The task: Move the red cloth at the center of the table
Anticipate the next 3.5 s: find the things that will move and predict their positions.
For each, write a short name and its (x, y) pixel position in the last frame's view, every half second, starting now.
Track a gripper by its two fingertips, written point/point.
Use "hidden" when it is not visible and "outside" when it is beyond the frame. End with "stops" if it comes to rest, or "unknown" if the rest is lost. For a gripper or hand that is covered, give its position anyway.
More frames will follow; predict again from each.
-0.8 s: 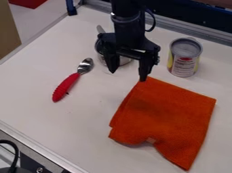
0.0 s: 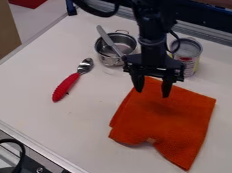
orange-red cloth: (164, 119) (164, 119) (164, 119) (158, 123) (133, 128) (124, 127) (115, 126) (106, 125)
black robot gripper: (139, 92)/(166, 97) (160, 108)/(173, 110) (174, 121)/(178, 122) (166, 127)/(171, 127) (142, 131)/(146, 131) (133, 128)/(137, 129) (124, 126)/(129, 126) (115, 123)/(120, 124)

